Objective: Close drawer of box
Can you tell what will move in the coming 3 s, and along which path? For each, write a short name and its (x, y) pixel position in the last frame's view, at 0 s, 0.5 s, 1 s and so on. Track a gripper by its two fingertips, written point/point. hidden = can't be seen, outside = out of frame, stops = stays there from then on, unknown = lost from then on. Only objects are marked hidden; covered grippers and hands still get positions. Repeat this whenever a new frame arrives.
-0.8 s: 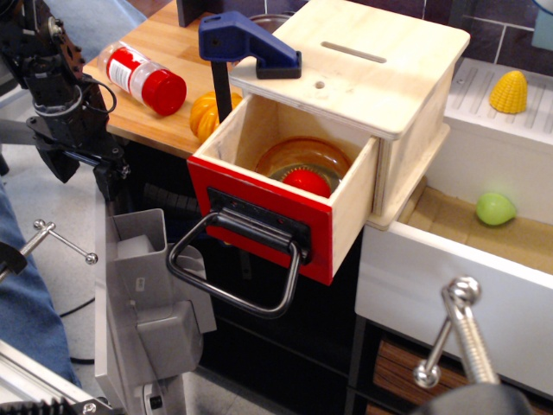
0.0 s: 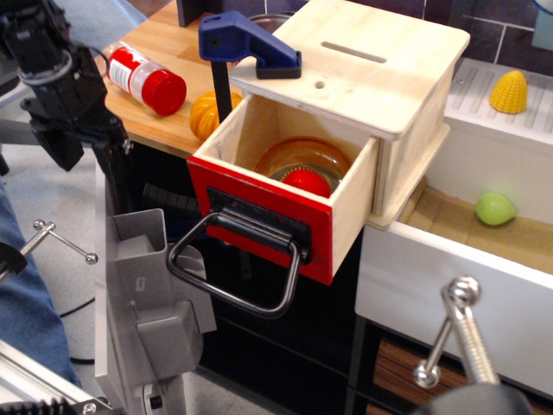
wooden drawer with red front: (285, 188) (285, 188) (285, 188) (285, 188) (285, 188) (305, 163) (325, 137)
black robot gripper: (67, 169)/(117, 183) (116, 185)/(175, 195) (164, 200)/(233, 206) (195, 202)/(269, 209) (200, 217)/(272, 228) (209, 184)/(275, 195) (218, 150)/(278, 161)

